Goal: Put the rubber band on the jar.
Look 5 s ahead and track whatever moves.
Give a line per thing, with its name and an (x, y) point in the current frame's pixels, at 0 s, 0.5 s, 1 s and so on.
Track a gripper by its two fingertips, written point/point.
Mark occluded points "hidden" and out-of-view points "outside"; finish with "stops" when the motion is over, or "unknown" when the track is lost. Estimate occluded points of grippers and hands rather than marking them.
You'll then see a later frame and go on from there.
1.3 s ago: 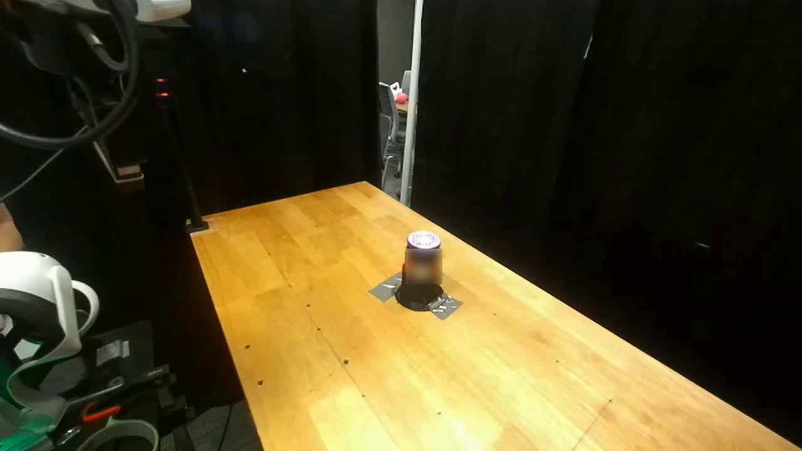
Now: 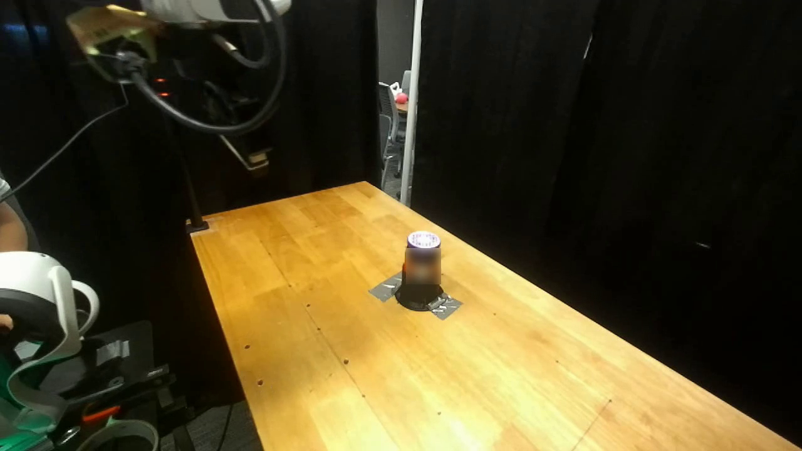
thin rubber band: (242, 155) (359, 182) (410, 203) (427, 222) (427, 231) (426, 239) (429, 246) (431, 251) (417, 249) (405, 254) (410, 262)
gripper: (257, 173)/(231, 145) (383, 198)/(351, 184) (431, 218)/(399, 206) (444, 236)/(414, 220) (456, 247)/(426, 230) (444, 259)/(415, 238) (446, 259)/(418, 236) (447, 264)/(419, 241) (431, 267)/(404, 242) (416, 274)/(389, 248) (412, 277)/(392, 258)

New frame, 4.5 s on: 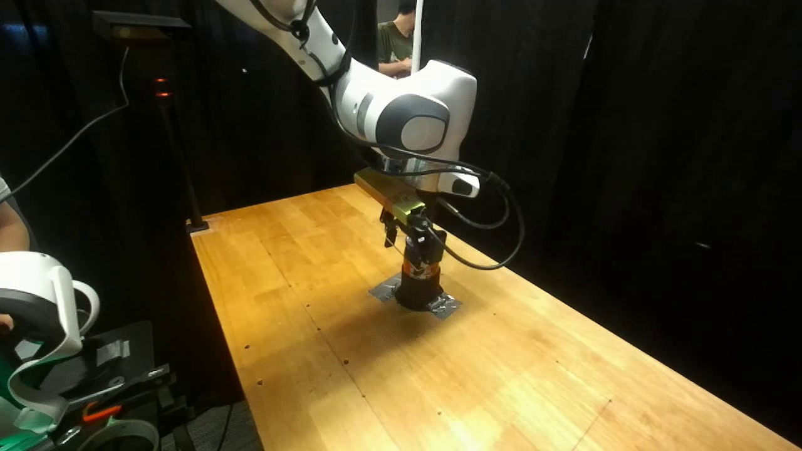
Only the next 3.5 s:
thin rubber band: (405, 253) (409, 261) (413, 258) (417, 256) (419, 258) stops
gripper: (418, 273)/(390, 247) (412, 277)/(392, 258) (402, 262)/(397, 258) (404, 250)/(403, 249) (396, 249)/(395, 248) (393, 249)/(392, 249) (403, 247)/(401, 246) (394, 258)/(391, 255)

